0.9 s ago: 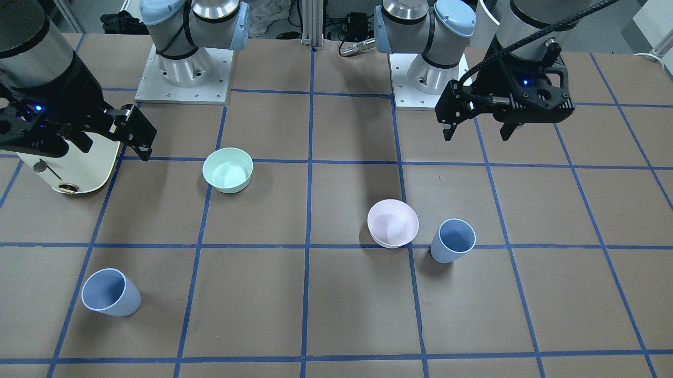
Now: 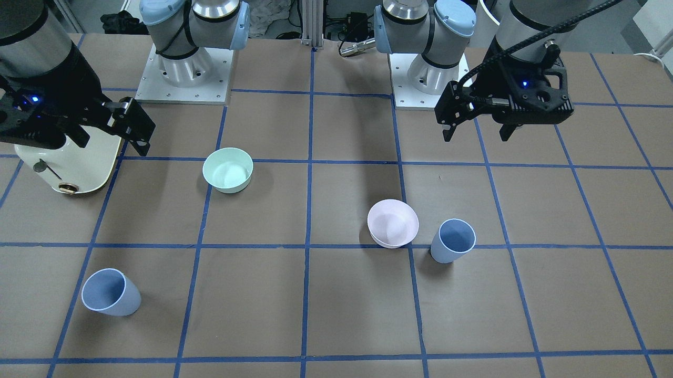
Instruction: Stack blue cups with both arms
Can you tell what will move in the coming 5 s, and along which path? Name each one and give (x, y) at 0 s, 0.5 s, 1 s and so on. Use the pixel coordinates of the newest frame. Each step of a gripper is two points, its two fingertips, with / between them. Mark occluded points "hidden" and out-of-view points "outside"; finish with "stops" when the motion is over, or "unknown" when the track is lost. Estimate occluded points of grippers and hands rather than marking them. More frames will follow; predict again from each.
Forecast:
blue cup: (453, 240) (453, 240) (453, 240) (453, 240) (452, 243) (448, 249) (436, 249) (389, 226) (341, 204) (306, 189) (302, 188)
blue cup: (110, 292) (110, 292) (110, 292) (110, 292) (110, 292) (110, 292) (110, 291) (109, 288) (108, 284) (111, 266) (150, 223)
robot's left gripper: (499, 138)/(447, 139) (499, 140)/(447, 140) (489, 179)/(440, 176) (469, 241)/(426, 237) (452, 243)/(424, 240) (443, 247)/(440, 246) (414, 248)/(412, 247) (326, 210)/(323, 210) (296, 191)/(294, 191) (305, 189)/(286, 189) (360, 184)/(314, 187)
robot's right gripper: (145, 152)/(89, 144) (147, 153)/(92, 145) (147, 154)/(92, 147) (141, 182)/(86, 175) (106, 261)/(53, 256) (103, 293)/(53, 291) (100, 295)/(53, 294) (109, 294)/(68, 293) (101, 287)/(92, 287) (92, 268)/(89, 267) (130, 215)/(128, 214)

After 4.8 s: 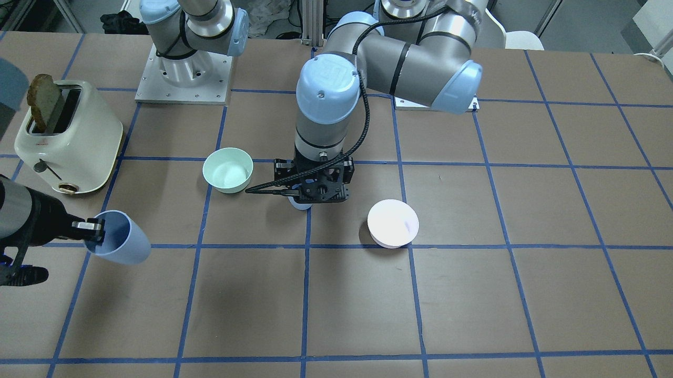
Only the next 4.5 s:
blue cup: (119, 237) (190, 205) (262, 173) (291, 164) (299, 166) (303, 168) (301, 170) stops
robot's left gripper: (330, 189)/(293, 191) (403, 156)/(352, 157) (444, 111)/(393, 114) (475, 143)/(423, 143) (470, 150)/(419, 148) (468, 147)/(417, 144) stops
robot's right gripper: (104, 237)/(101, 237) (182, 195)/(179, 195) (254, 166)/(251, 165) (282, 154)/(280, 153) (288, 161)/(286, 160) (287, 162)/(284, 161) (296, 166)/(268, 160) (243, 181)/(196, 172) (175, 161)/(123, 156) (167, 142)/(114, 136)

